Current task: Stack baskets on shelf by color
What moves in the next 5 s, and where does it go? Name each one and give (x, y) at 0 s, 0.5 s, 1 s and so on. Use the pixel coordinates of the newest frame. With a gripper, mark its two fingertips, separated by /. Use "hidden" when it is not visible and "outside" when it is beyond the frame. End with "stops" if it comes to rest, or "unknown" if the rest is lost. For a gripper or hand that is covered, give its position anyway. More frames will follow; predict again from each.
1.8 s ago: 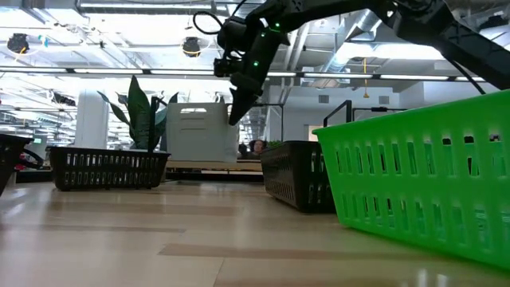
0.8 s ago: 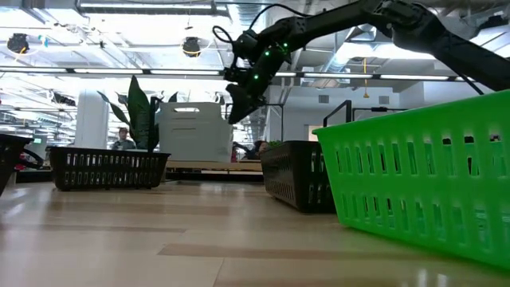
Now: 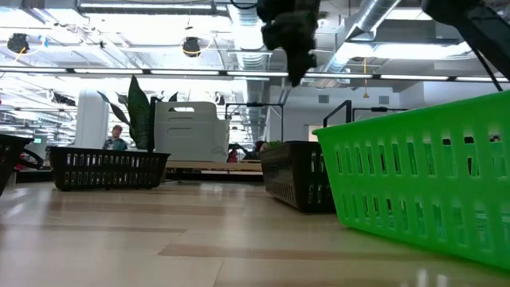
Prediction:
green plastic basket: hidden hidden hidden hidden hidden hidden (350, 114) (317, 125) (284, 135) (263, 145) (263, 149)
robot's right gripper: (290, 81)/(294, 87) (376, 79)/(373, 89) (399, 135)/(414, 138) (410, 140)/(393, 138) (419, 163)/(399, 163) (427, 161)/(424, 162) (341, 50)/(341, 51) (282, 109)/(282, 109) (274, 134)/(275, 134) (270, 134)/(271, 133) (293, 84)/(291, 95)

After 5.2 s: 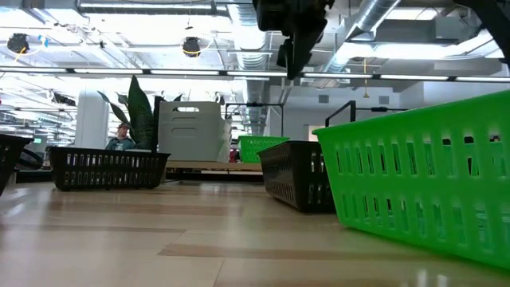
black plastic basket: (308, 175) (308, 175) (308, 175) (307, 168) (303, 133) (299, 97) (303, 113) (307, 129) (311, 144) (309, 147) (307, 150)
robot's right gripper: (297, 64)/(291, 79) (314, 111)/(304, 124) (307, 153)/(298, 161) (312, 171)/(312, 172) (292, 92)/(292, 92) (307, 88)/(307, 88) (312, 124)/(311, 124) (309, 133)/(309, 133) (313, 134)/(313, 134) (312, 134)/(311, 134) (292, 95)/(293, 97)

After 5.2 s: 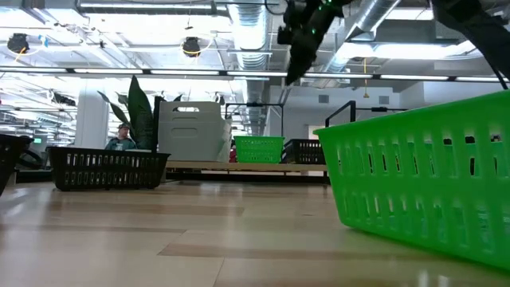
black plastic basket: (108, 168) (108, 168) (108, 168) (198, 169) (265, 172) (270, 173) (270, 173) (271, 173) (273, 154) (275, 83) (301, 113)
robot's left gripper: outside (100, 48)/(121, 39) (90, 120)/(112, 117) (148, 166)/(169, 150) (233, 113)/(245, 84) (199, 45)/(207, 14) (164, 53)/(175, 25) (156, 66)/(168, 39) (154, 68)/(167, 42) (159, 67)/(171, 41) (162, 73)/(174, 49)
robot's right gripper: (285, 80)/(286, 84) (278, 60)/(280, 67) (286, 43)/(285, 54) outside/(298, 17) (310, 5)/(305, 23) (264, 82)/(257, 90) (250, 115)/(245, 117) (249, 166)/(246, 167) (259, 154)/(259, 155) (273, 70)/(273, 70) (296, 106)/(296, 106)

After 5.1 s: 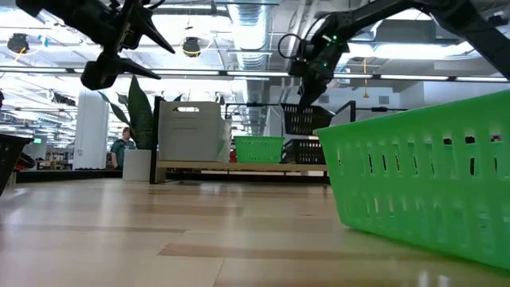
black plastic basket: (307, 120) (314, 125) (315, 126) (314, 127) (311, 132) (309, 138) (308, 144) (308, 149) stops
black plastic basket: (2, 164) (2, 164) (2, 164) (2, 164) (2, 164) (2, 164) (2, 164) (2, 164) (3, 165) (20, 167) (73, 171)
robot's left gripper: (163, 74)/(174, 50) (165, 79)/(178, 57) (165, 82)/(178, 62) (165, 83)/(178, 62) (165, 83)/(178, 63) (165, 83)/(178, 63) (153, 63)/(164, 36) (24, 13)/outside outside outside (160, 188)/(157, 181)
robot's right gripper: (297, 110)/(297, 110) (305, 115)/(305, 115) (303, 114)/(303, 115) (301, 114)/(301, 114) (301, 124)/(300, 124) (302, 129)/(301, 130) (295, 109)/(294, 111) (292, 102)/(291, 105) (290, 100)/(289, 103) (289, 100)/(289, 103) (284, 95)/(284, 100)

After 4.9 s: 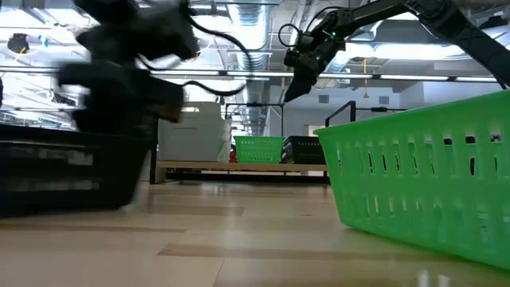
gray plastic bin: (194, 132) (199, 133) (203, 133) (208, 134) stops
black plastic basket: (64, 171) (108, 171) (151, 171) (195, 171) (195, 171) (195, 171) (205, 171) (219, 140) (267, 83) (298, 98) (313, 117)
robot's left gripper: (123, 192)/(116, 184) (228, 156)/(233, 147) (240, 70)/(245, 56) (183, 4)/outside outside outside (157, 0)/outside (157, 0)/outside (153, 4)/outside (147, 9)/outside (146, 9)/(157, 0)
robot's right gripper: (285, 95)/(285, 100) (285, 95)/(285, 100) (287, 93)/(290, 102) (260, 87)/(268, 96) (253, 129)/(267, 135) (229, 136)/(247, 145) (235, 160)/(251, 167) (242, 144)/(243, 144) (280, 74)/(280, 74) (299, 89)/(298, 89) (305, 107)/(305, 107)

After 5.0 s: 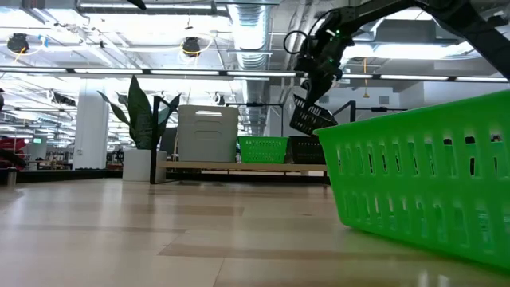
black plastic basket: (313, 117) (312, 128) (309, 146) stops
green plastic basket: hidden hidden hidden hidden hidden hidden hidden hidden hidden (328, 56) (273, 86)
robot's left gripper: (146, 9)/(157, 0) (146, 9)/(157, 0) (146, 9)/(157, 0) (143, 12)/(154, 3) (140, 14)/(150, 6) (157, 3)/outside (170, 13)/(177, 4) (169, 15)/(177, 6) (168, 16)/(175, 8) (163, 19)/(172, 11) (162, 20)/(171, 11)
robot's right gripper: (305, 107)/(305, 107) (307, 116)/(306, 116) (306, 115)/(304, 116) (302, 96)/(303, 100) (349, 88)/(355, 95) outside outside outside (508, 137)/outside (351, 57)/(351, 57) (283, 81)/(283, 81)

